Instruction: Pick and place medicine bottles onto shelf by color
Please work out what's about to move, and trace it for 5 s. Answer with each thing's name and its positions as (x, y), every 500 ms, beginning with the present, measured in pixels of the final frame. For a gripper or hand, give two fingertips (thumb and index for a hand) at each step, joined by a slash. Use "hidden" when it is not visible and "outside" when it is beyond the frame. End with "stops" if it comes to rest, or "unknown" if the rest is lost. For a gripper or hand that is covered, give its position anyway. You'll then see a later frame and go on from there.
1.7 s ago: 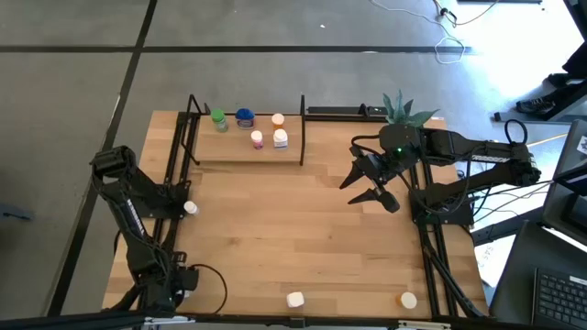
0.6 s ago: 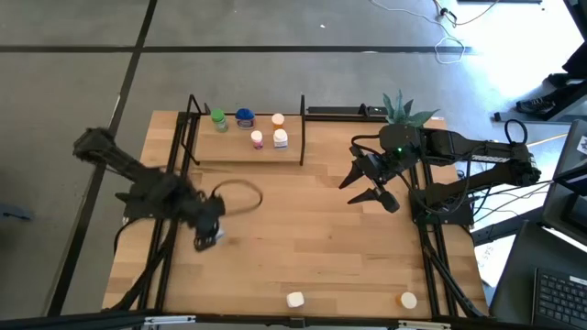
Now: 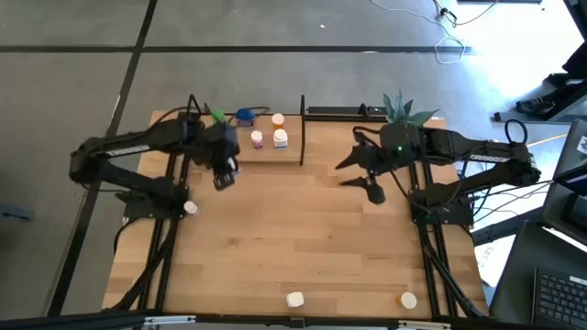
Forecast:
white square medicine bottle: (232, 166) (235, 155) (238, 145) stops
human hand: outside outside outside (190, 316)/(194, 308) (189, 316)/(194, 308) (189, 316)/(194, 308) (190, 317)/(194, 309) (192, 313)/(196, 305) (191, 312)/(194, 303) (186, 316)/(189, 307) (180, 321)/(183, 313)
robot's left gripper: (230, 163)/(233, 171) (233, 139)/(234, 146) (239, 136)/(238, 143) (239, 132)/(239, 140) (240, 133)/(239, 141) (240, 134)/(239, 142) (240, 138)/(239, 145) (241, 136)/(240, 146) (241, 134)/(240, 146) (239, 130)/(239, 144) (228, 136)/(229, 150)
robot's right gripper: (339, 185)/(336, 170) (336, 170)/(337, 154) (337, 150)/(343, 137) (339, 143)/(347, 130) stops

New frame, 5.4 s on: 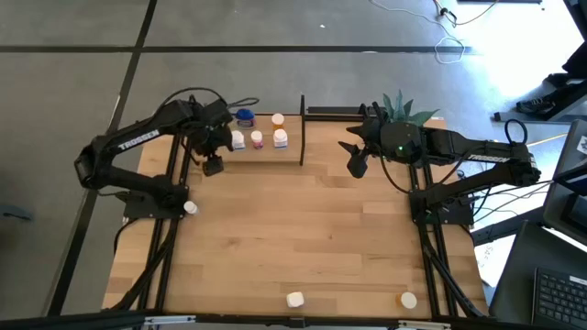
robot's left gripper: (216, 153)/(220, 166) (219, 170)/(224, 183) (227, 189)/(233, 203) (223, 195)/(227, 210) (221, 199)/(222, 216) (226, 197)/(226, 214) (228, 196)/(226, 214) (240, 191)/(241, 208) stops
robot's right gripper: (339, 142)/(346, 130) (339, 142)/(346, 130) (337, 149)/(343, 136) (343, 217)/(336, 203) (342, 252)/(339, 239) (383, 275)/(383, 262) (411, 296)/(418, 284) (411, 291)/(422, 281) (409, 289)/(418, 278) (405, 291)/(413, 280) (398, 288)/(407, 277)

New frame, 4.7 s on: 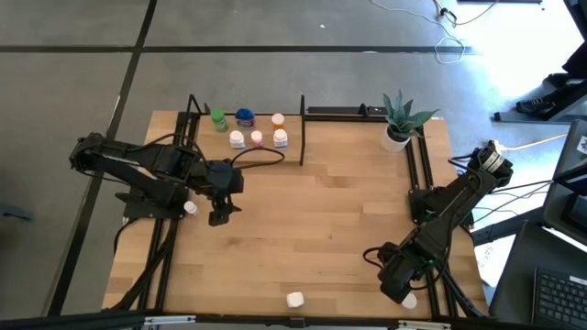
robot's right gripper: (402, 290)/(411, 279) (395, 287)/(403, 276) (390, 290)/(398, 280) (390, 288)/(398, 278) (387, 289)/(395, 279) (385, 287)/(394, 277) (383, 289)/(394, 277) (381, 302)/(393, 286) (400, 313)/(411, 294) (405, 314)/(416, 294) (406, 310)/(416, 293)

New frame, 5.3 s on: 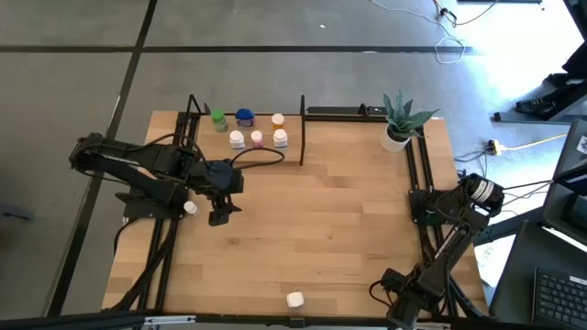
orange pill bottle with white cap: hidden hidden hidden hidden hidden hidden hidden (332, 216) (322, 213) (312, 210) (324, 214)
robot's left gripper: (243, 192)/(242, 209) (243, 192)/(242, 209) (243, 192)/(242, 209) (251, 195)/(249, 212) (255, 201)/(250, 218) (254, 202)/(249, 220) (254, 205)/(247, 222) (257, 202)/(251, 219) (258, 198)/(252, 216) (256, 202)/(251, 219) (256, 203)/(251, 220)
robot's right gripper: (404, 309)/(414, 292) (403, 309)/(413, 292) (402, 308)/(411, 292) (401, 304)/(408, 293) (389, 298)/(397, 287) (368, 283)/(375, 272) (345, 251)/(351, 241) (331, 229)/(335, 218) (316, 216)/(320, 204) (307, 216)/(310, 204) (323, 221)/(327, 210)

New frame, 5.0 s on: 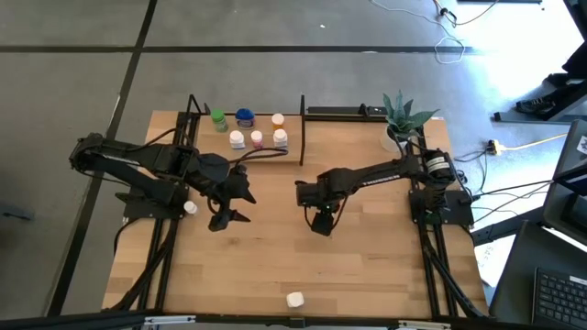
robot's left gripper: (256, 203)/(251, 220) (256, 203)/(251, 220) (256, 204)/(250, 221) (255, 206)/(249, 223) (255, 206)/(250, 223) (278, 200)/(273, 217) (311, 204)/(307, 221) (323, 210)/(320, 226) (323, 209)/(321, 224) (325, 204)/(324, 219) (324, 200)/(324, 219)
robot's right gripper: (323, 221)/(327, 210) (322, 221)/(326, 209) (321, 221)/(325, 210) (321, 223)/(325, 208) (324, 211)/(328, 195) (336, 211)/(341, 191) (347, 216)/(351, 196) stops

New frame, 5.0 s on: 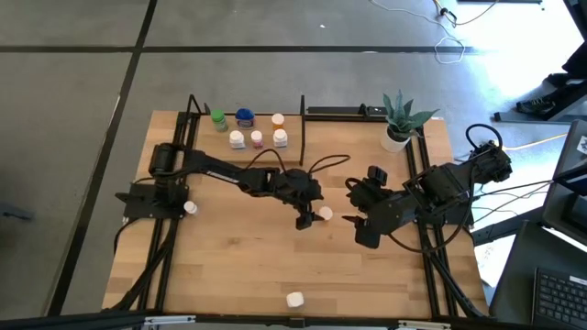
orange pill bottle with white cap: (325, 214) (325, 214) (325, 214) (325, 214) (325, 215) (325, 216) (326, 216) (323, 216) (314, 208) (287, 189) (257, 169)
robot's left gripper: (325, 200)/(325, 219) (326, 201)/(327, 220) (325, 203)/(325, 222) (324, 203)/(327, 223) (326, 207)/(328, 226) (326, 208)/(329, 223) (327, 213)/(329, 223) (325, 212)/(327, 222) (317, 203)/(320, 214) (293, 192)/(296, 202) (264, 170)/(270, 179)

